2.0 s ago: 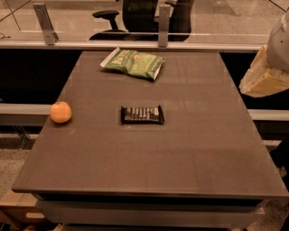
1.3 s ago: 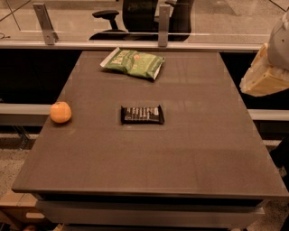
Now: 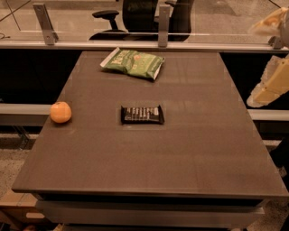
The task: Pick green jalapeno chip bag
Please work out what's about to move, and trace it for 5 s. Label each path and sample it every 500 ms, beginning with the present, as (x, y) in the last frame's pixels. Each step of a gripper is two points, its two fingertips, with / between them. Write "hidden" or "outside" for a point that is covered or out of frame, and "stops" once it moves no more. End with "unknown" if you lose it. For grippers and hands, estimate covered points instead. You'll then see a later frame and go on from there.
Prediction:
robot gripper with tan fingers: (250, 103)/(250, 31) (255, 91)/(255, 10) (247, 78)/(248, 1) (237, 66)/(238, 0) (232, 60)/(233, 0) (227, 54)/(228, 0) (221, 47)/(223, 0) (211, 49)/(212, 8) (201, 51)/(202, 15) (196, 52)/(198, 18) (191, 50)/(193, 19)

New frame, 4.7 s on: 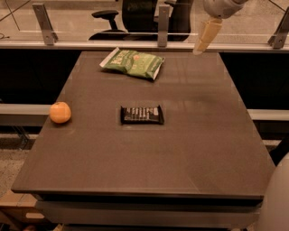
green jalapeno chip bag: (134, 64) (134, 64) (134, 64) (134, 64) (134, 64) (134, 64) (134, 64) (133, 63) (130, 62) (129, 60) (129, 60)
robot gripper with tan fingers: (196, 52)/(198, 19) (189, 49)/(191, 19) (176, 51)/(180, 23) (163, 55)/(169, 30) (154, 63)/(160, 38) (150, 70)/(156, 45) (147, 74)/(153, 51) (145, 75)/(151, 56) (145, 74)/(150, 63) (146, 71)/(149, 65) (146, 70)/(149, 65)

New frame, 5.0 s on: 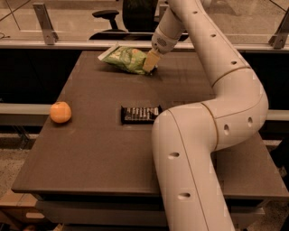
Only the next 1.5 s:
green jalapeno chip bag: (129, 60) (129, 56) (130, 50) (135, 44)
robot gripper with tan fingers: (146, 70)/(149, 65) (147, 64)/(150, 59) (149, 57)/(151, 53) (156, 53)/(158, 48)

